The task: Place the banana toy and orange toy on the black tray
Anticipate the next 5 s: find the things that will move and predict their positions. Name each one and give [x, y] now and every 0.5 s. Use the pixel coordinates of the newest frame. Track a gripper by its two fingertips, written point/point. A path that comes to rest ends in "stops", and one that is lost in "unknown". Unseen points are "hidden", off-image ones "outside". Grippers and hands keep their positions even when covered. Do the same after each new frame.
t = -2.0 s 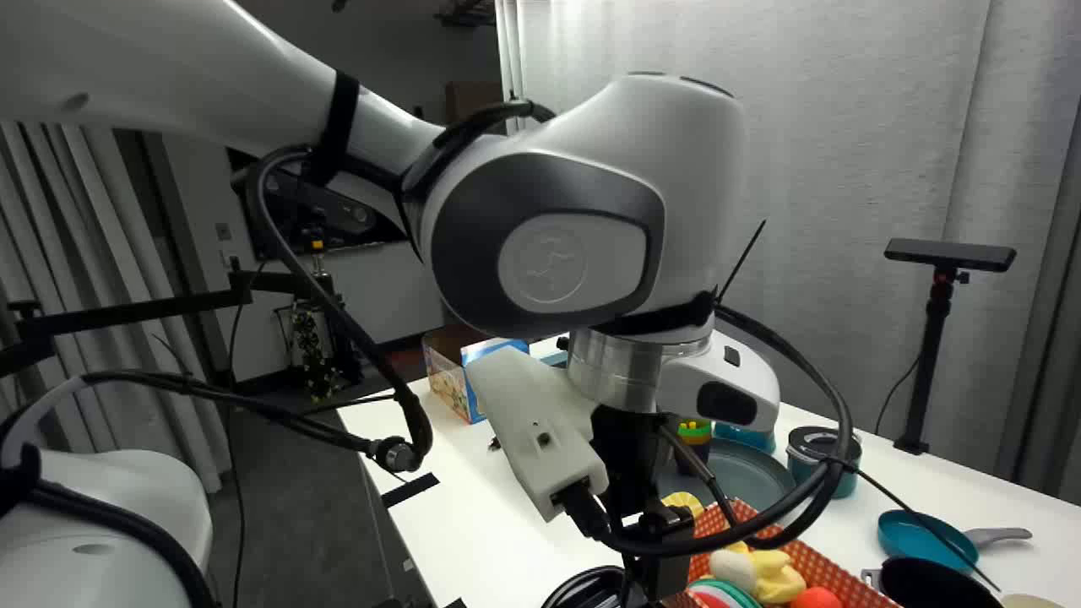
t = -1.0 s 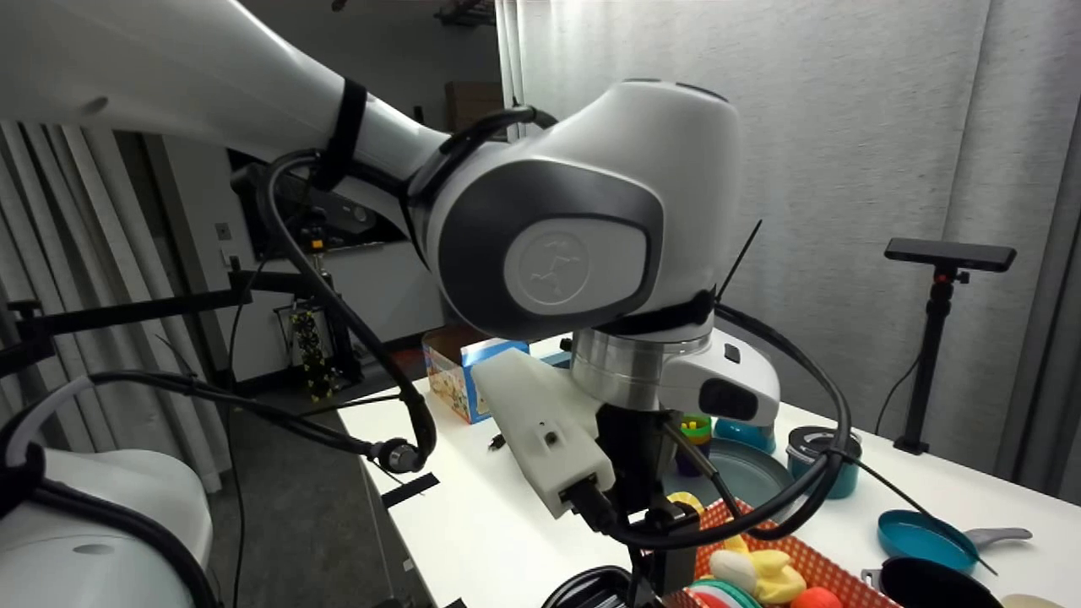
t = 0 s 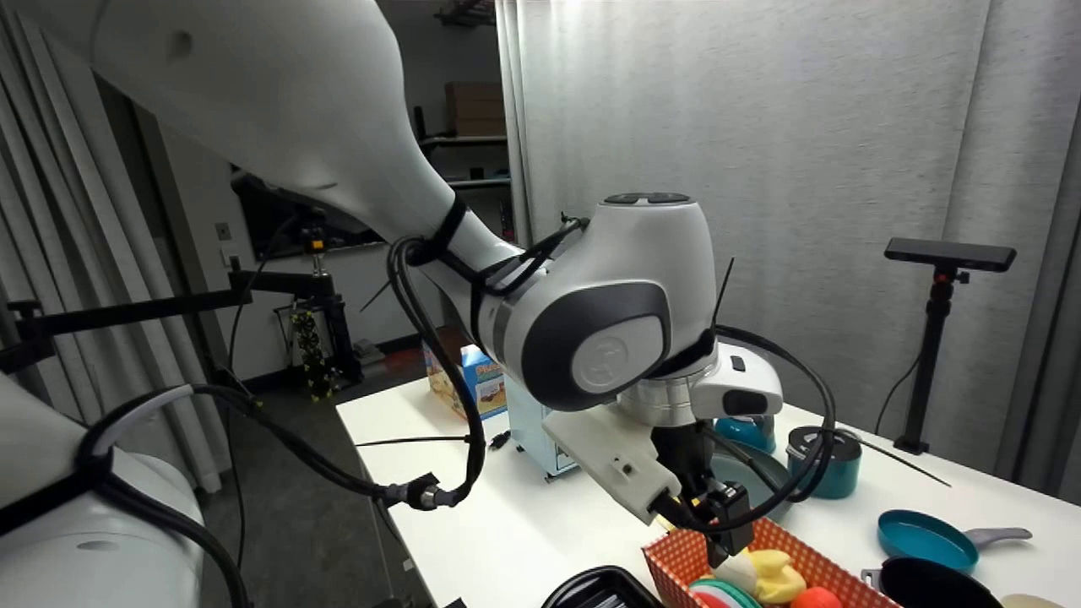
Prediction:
yellow plush banana toy: [758, 576] [758, 576] [758, 576] [758, 576] [759, 576] [762, 578] [758, 566] [727, 534] [686, 527] [634, 575] [610, 595]
gripper: [716, 559]/[653, 505] [710, 551]/[649, 502] [740, 556]/[677, 508] [771, 566]/[710, 519] [784, 583]/[727, 535] outside/[728, 575] [746, 587]/[734, 576] [726, 533]/[718, 527] [682, 528]/[674, 521] [624, 579]/[616, 572] [606, 592]/[597, 585]

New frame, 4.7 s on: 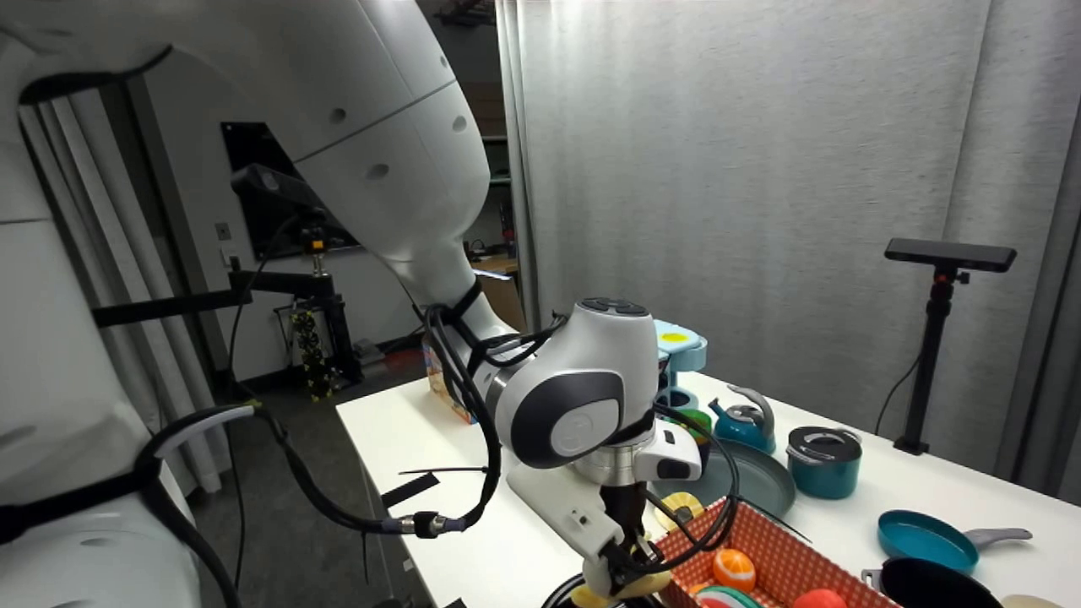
yellow plush banana toy: [620, 589] [601, 600] [595, 598] stops
gripper: [615, 588]/[607, 580] [598, 596]/[590, 589] [601, 604]/[577, 583] [628, 594]/[576, 554] [671, 542]/[616, 509] [774, 502]/[708, 474] [878, 560]/[797, 520] [840, 589]/[771, 544] outside/[788, 561] outside/[801, 584] outside

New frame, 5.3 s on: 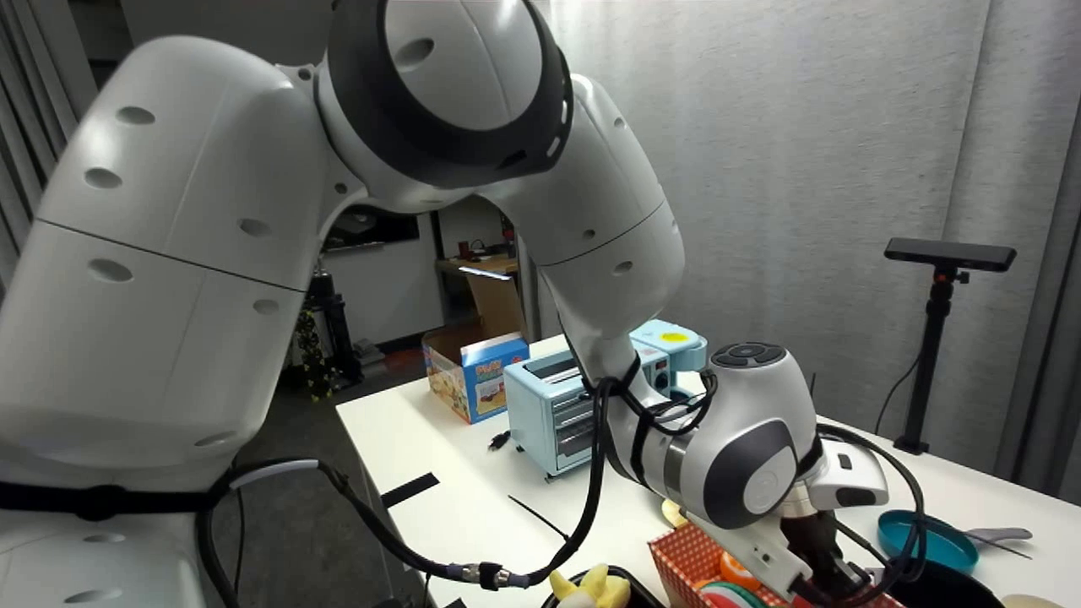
red-orange round plush toy: [816, 603] [762, 569] [725, 574] [703, 605] hidden hidden hidden hidden hidden hidden hidden
gripper: [827, 605]/[818, 597] [770, 559]/[762, 553] [735, 561]/[726, 555] outside outside outside outside outside outside [698, 591]/[647, 540] [713, 529]/[657, 490]

